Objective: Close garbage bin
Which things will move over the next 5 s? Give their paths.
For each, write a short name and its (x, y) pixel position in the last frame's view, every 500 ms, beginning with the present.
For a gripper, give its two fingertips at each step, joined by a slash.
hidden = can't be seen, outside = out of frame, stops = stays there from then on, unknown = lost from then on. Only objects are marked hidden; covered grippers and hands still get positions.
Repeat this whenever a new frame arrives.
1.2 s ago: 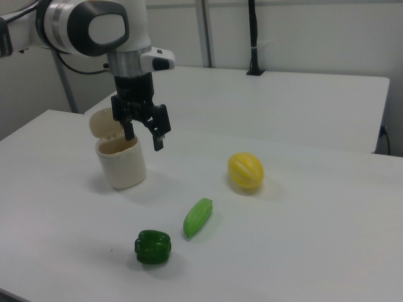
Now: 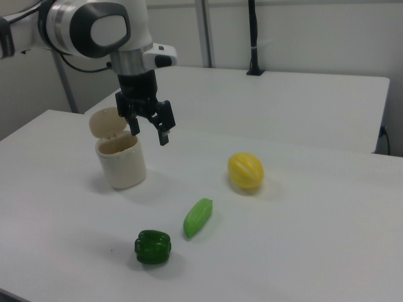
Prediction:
cream garbage bin lid: (108, 123) (108, 123) (108, 123) (108, 123) (108, 123) (110, 127) (112, 132) (115, 137) (116, 140) stops
gripper: (165, 143)/(139, 134) (144, 137)/(137, 135) (131, 106)/(130, 106) (116, 83)/(116, 83) (105, 92)/(105, 92) (104, 100)/(103, 100) (108, 115)/(108, 115) (121, 135)/(121, 135) (121, 149)/(120, 149) (121, 150)/(121, 150) (123, 137)/(122, 137)

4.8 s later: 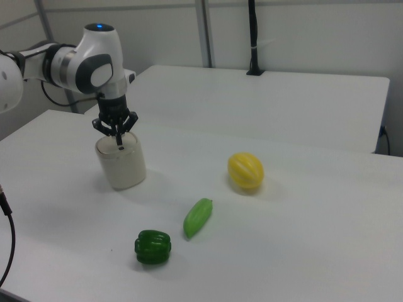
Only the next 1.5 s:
gripper: (121, 144)/(121, 144) (140, 133)/(135, 133) (165, 140)/(138, 135) (159, 145)/(133, 133)

